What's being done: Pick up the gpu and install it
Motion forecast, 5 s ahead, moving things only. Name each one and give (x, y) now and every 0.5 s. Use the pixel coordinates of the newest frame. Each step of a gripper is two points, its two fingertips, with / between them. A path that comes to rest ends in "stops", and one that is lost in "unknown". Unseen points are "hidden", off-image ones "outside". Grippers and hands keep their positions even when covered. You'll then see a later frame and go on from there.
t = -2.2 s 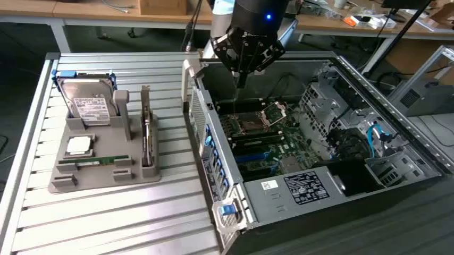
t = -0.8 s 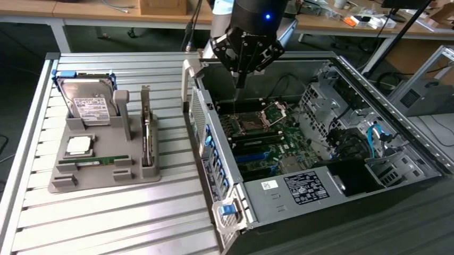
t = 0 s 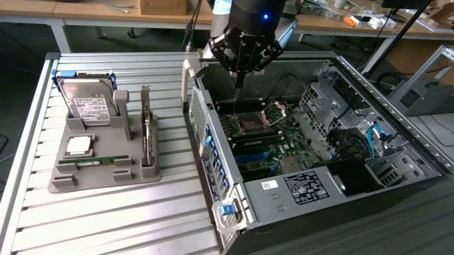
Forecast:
gripper: (237, 84)/(236, 84) (235, 84)/(235, 84) (234, 84)/(234, 84) (232, 84)/(232, 84) (231, 85)/(231, 85) (230, 85)/(230, 85) (229, 85)/(229, 85) (228, 85)/(228, 85) stops

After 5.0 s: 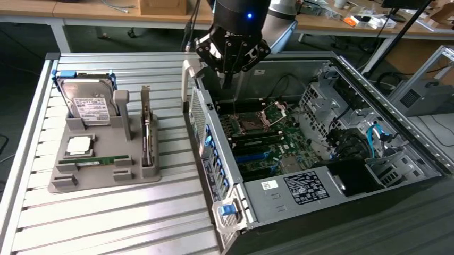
gripper: (225, 85)/(225, 85) (224, 85)/(223, 85) (223, 85)/(222, 85) (221, 85)/(221, 85) (219, 85)/(219, 85) (218, 85)/(218, 85) (216, 85)/(216, 85) (215, 85)/(215, 85) (213, 86)/(213, 86) (211, 86)/(211, 86) (210, 86)/(209, 86)

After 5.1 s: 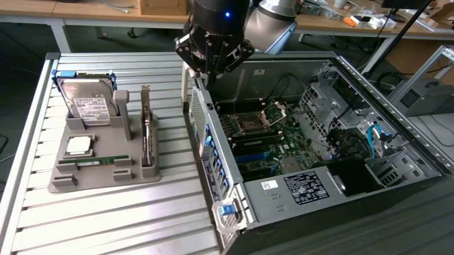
gripper: (209, 86)/(209, 86) (207, 86)/(207, 86) (206, 86)/(206, 86) (205, 86)/(204, 86) (203, 86)/(202, 86) (201, 86)/(201, 86) (199, 86)/(199, 86) (197, 86)/(197, 86) (195, 87)/(195, 87) stops

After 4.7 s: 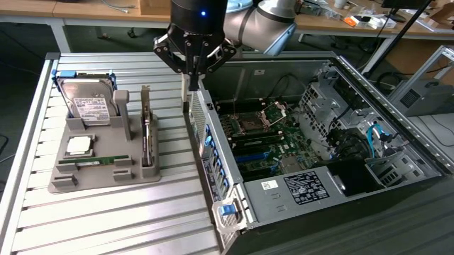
gripper: (193, 87)/(192, 87) (191, 87)/(191, 87) (189, 87)/(188, 87) (186, 87)/(186, 87) (185, 87)/(184, 87) (183, 87)/(182, 87) (181, 87)/(180, 87) (179, 88)/(178, 88) (177, 88)/(176, 88) (174, 88)/(174, 88) (172, 88)/(171, 88)

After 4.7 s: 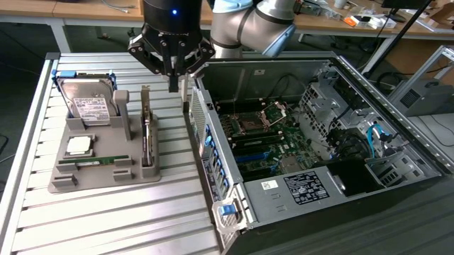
gripper: (173, 88)/(173, 88) (171, 88)/(170, 88) (168, 88)/(168, 88) (167, 88)/(166, 88) (164, 88)/(164, 88) (163, 88)/(162, 88) (161, 89)/(160, 89) (158, 89)/(158, 89) (156, 89)/(155, 89) (153, 89)/(153, 89) (151, 89)/(151, 89)

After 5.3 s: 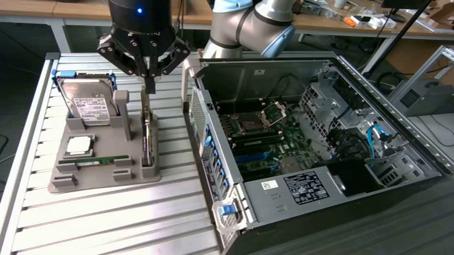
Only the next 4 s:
gripper: (150, 89)/(150, 89) (149, 89)/(149, 89) (149, 89)/(149, 89) (149, 89)/(149, 89) (151, 89)/(147, 89) (159, 89)/(139, 89) stops

